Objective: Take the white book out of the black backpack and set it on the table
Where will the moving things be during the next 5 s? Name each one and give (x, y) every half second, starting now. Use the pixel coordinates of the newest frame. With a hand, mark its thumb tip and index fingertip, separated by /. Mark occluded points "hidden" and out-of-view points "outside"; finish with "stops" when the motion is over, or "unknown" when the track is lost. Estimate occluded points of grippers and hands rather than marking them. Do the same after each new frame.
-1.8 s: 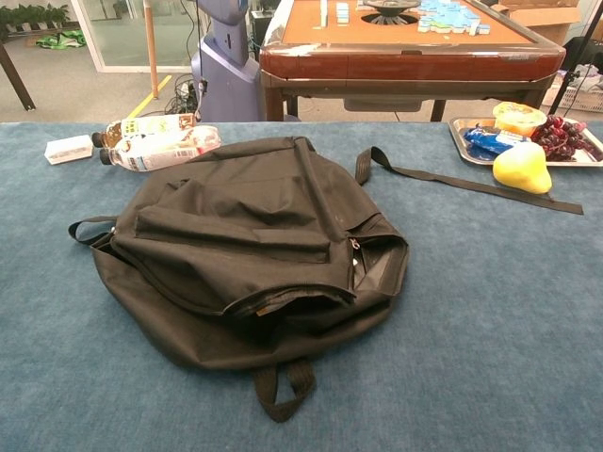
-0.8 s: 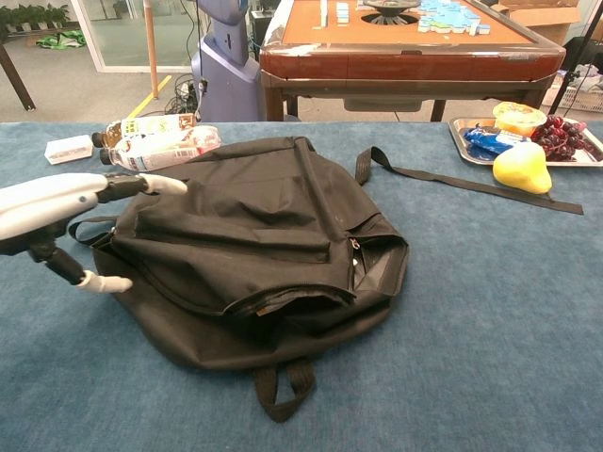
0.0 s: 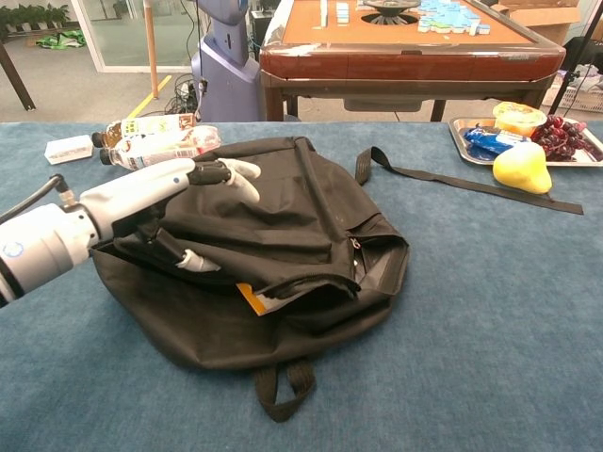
black backpack: (253, 254) (253, 254) (253, 249) (248, 221) (246, 216) (245, 220) (243, 225) (241, 225) (241, 224) (239, 224) (233, 222)
left robot hand: (220, 268)/(257, 200) (214, 213)/(228, 180) (195, 177)/(215, 148) (176, 120)/(195, 96) (168, 112)/(185, 90) (164, 125)/(180, 105) (161, 137)/(177, 118) (160, 134)/(176, 116) (159, 134)/(175, 116) (157, 134)/(173, 116) (153, 132)/(169, 114)
right robot hand: outside outside outside (601, 188)/(568, 102) (400, 235)/(351, 158) (342, 259)/(297, 194) (327, 284)/(285, 224) (319, 309)/(277, 250) (317, 306)/(279, 252) (312, 303)/(276, 254) (302, 293)/(265, 244)

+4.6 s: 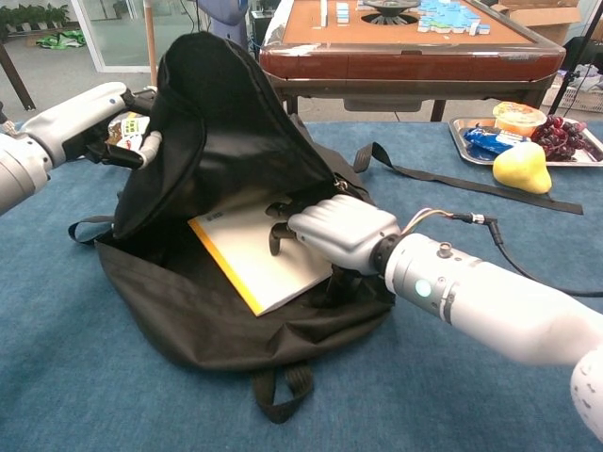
black backpack: (238, 224) (232, 221) (229, 217) (227, 214) (226, 212) (226, 209) (225, 205) (224, 205) (224, 202) (222, 199) (219, 199)
white book with yellow spine: (269, 248) (263, 245) (250, 232) (241, 222) (238, 216) (240, 210) (241, 205) (236, 208) (230, 208) (213, 200) (209, 190)
left robot hand: (156, 134)/(172, 116) (152, 132)/(169, 113) (149, 127)/(166, 110) (148, 124)/(164, 107) (148, 122)/(164, 105) (146, 118)/(162, 100) (144, 113)/(159, 95) (144, 110)/(160, 92) (142, 101)/(158, 82) (135, 91)/(151, 73) (130, 89)/(147, 72)
right robot hand: (310, 302)/(274, 254) (301, 291)/(263, 241) (286, 274)/(251, 227) (272, 258)/(244, 221) (264, 246)/(253, 228) (265, 235)/(261, 223) (264, 225)/(266, 217) (256, 221)/(260, 211) (243, 208)/(250, 199) (221, 186)/(231, 177) (208, 156)/(222, 147)

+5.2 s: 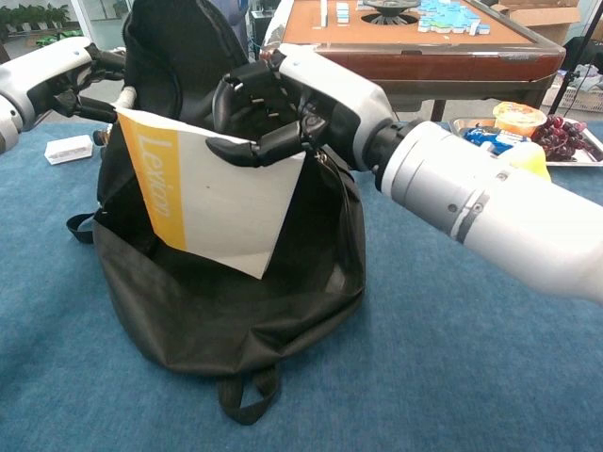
black backpack: (219, 200) (219, 202) (219, 209) (221, 219) (226, 232) (227, 232) (226, 232) (225, 235) (227, 240) (236, 252) (236, 252)
white book with yellow spine: (213, 186) (266, 155) (361, 73) (441, 47) (481, 70) (473, 133) (437, 184) (424, 240) (439, 259) (447, 269) (447, 269)
left robot hand: (130, 89)/(147, 73) (128, 93)/(144, 76) (125, 104)/(141, 87) (126, 120)/(142, 103) (137, 137)/(153, 117) (136, 137)/(152, 118) (134, 136)/(150, 115) (132, 140)/(148, 109) (129, 138)/(145, 100) (107, 146)/(122, 93) (60, 171)/(74, 88)
right robot hand: (206, 142)/(221, 133) (259, 92)/(278, 83) (349, 0)/(372, 0) outside outside (455, 77)/(460, 61) (410, 135)/(383, 87) (432, 139)/(408, 25) (492, 113)/(497, 1) (529, 123)/(523, 5) (563, 130)/(535, 5)

